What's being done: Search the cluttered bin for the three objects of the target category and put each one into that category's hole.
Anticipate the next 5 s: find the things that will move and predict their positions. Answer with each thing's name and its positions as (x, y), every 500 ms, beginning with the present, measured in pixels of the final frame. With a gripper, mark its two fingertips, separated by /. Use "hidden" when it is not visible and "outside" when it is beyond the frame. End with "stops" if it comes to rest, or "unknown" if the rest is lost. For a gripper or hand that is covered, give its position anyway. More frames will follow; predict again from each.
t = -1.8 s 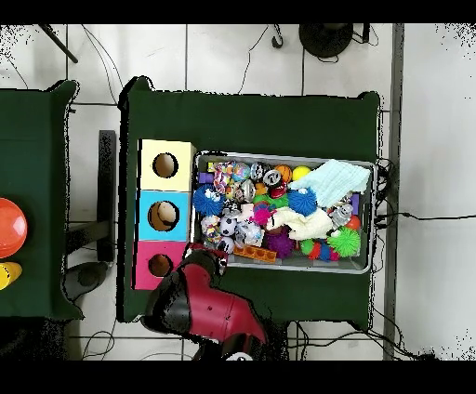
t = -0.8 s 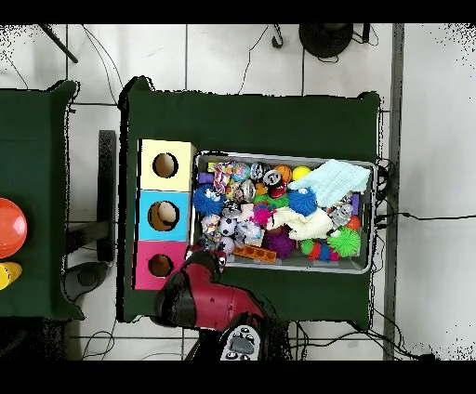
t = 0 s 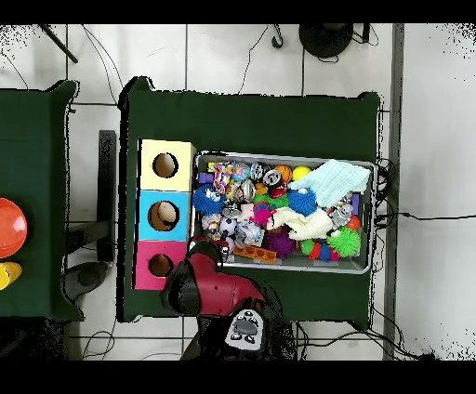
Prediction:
blue spiky ball with eyes: (209, 200) (209, 200) (209, 200) (209, 200) (209, 200) (211, 199) (216, 200) stops
gripper: (211, 231)/(225, 232) (209, 225)/(223, 226) (207, 215)/(221, 217) (208, 212)/(222, 213) (212, 210)/(226, 212) (222, 208)/(236, 209) (232, 205)/(246, 206) (237, 200)/(251, 201) stops

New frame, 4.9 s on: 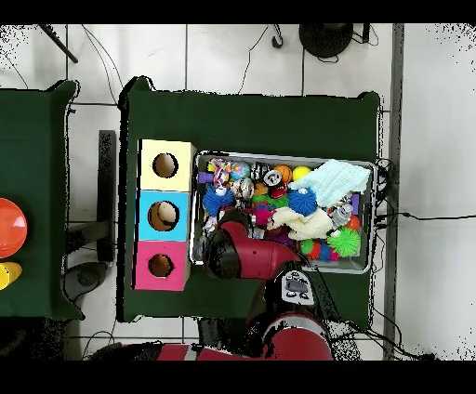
gripper: (235, 200)/(249, 201) (233, 200)/(247, 201) (232, 200)/(245, 201) (230, 199)/(244, 200) (237, 200)/(237, 200) (238, 200)/(238, 200) (240, 203)/(240, 203) (242, 193)/(256, 193) (236, 180)/(250, 181) (229, 178)/(244, 178) (225, 179)/(239, 180)

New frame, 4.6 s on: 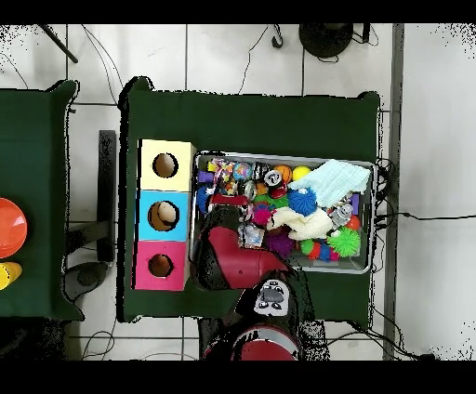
crushed black and silver can: (242, 212) (242, 212) (242, 212) (242, 212) (242, 212) (241, 211) (244, 213) (252, 217) (251, 218) (245, 217) (242, 217)
gripper: (227, 178)/(242, 178) (225, 182)/(240, 182) (225, 187)/(239, 187) (226, 186)/(240, 187) (228, 188)/(242, 190) (231, 199)/(244, 202) (243, 206)/(256, 209) (251, 209)/(264, 211) (249, 210)/(262, 212) (243, 208)/(257, 209) (236, 202)/(250, 202)

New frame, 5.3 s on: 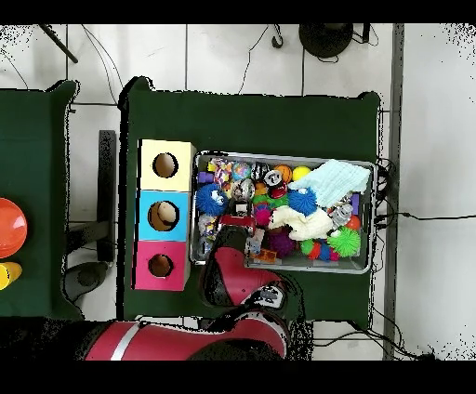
gripper: (236, 199)/(250, 200) (234, 198)/(247, 199) (233, 199)/(246, 200) (232, 197)/(245, 198) (230, 189)/(244, 191) (231, 184)/(245, 186) (234, 183)/(248, 185) (243, 183)/(257, 186) (243, 188)/(257, 189) (241, 178)/(254, 180) (230, 175)/(244, 176)

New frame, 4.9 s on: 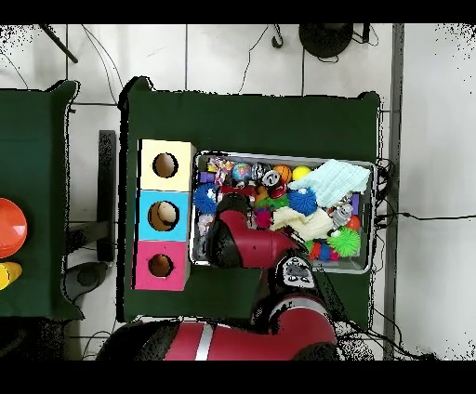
crushed silver can: (244, 189) (245, 189) (246, 190) (247, 191) (251, 192) stops
gripper: (233, 175)/(247, 176) (224, 175)/(238, 176) (223, 176)/(237, 177) (223, 176)/(236, 178) (225, 180)/(239, 182) (226, 183)/(240, 185) (226, 186)/(240, 188) (228, 193)/(241, 196) (230, 196)/(243, 199) (231, 197)/(244, 200) (238, 199)/(239, 199)

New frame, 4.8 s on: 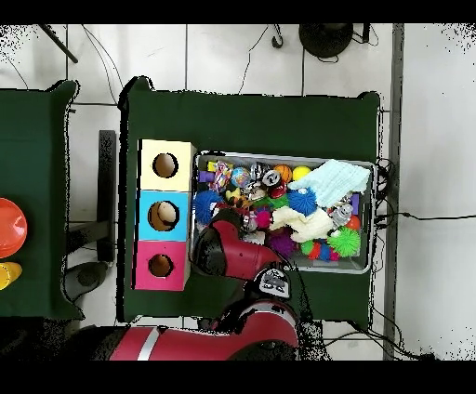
small yellow toy figure: (234, 197) (234, 197) (233, 196) (233, 196) (233, 196) (233, 197) (232, 201) (232, 209) (224, 216) (202, 238) (192, 257)
crushed black and silver can: (248, 222) (248, 222) (248, 222) (248, 222) (248, 222) (248, 222) (248, 223) (246, 225) (242, 224) (230, 224) (230, 223)
gripper: (238, 199)/(239, 199) (238, 199)/(239, 199) (231, 197)/(244, 200) (231, 196)/(244, 199) (236, 197)/(238, 197) (237, 197)/(238, 197) (235, 204)/(236, 204) (232, 211)/(233, 212) (221, 221)/(222, 221) (203, 246)/(204, 246) (195, 262)/(196, 262)

